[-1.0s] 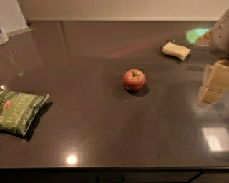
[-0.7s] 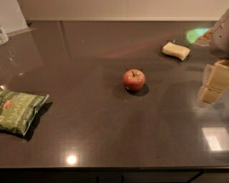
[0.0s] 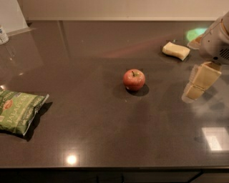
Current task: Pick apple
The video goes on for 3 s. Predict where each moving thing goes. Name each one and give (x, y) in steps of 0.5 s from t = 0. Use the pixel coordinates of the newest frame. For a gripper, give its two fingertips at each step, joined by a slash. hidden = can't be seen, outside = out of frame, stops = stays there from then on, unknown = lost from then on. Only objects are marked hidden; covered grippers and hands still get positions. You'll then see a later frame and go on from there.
robot gripper: (186, 101)/(188, 45) (167, 98)/(173, 49) (151, 97)/(158, 53) (144, 99)/(150, 57) (137, 101)/(143, 61) (132, 97)/(137, 68) (129, 89)/(133, 71)

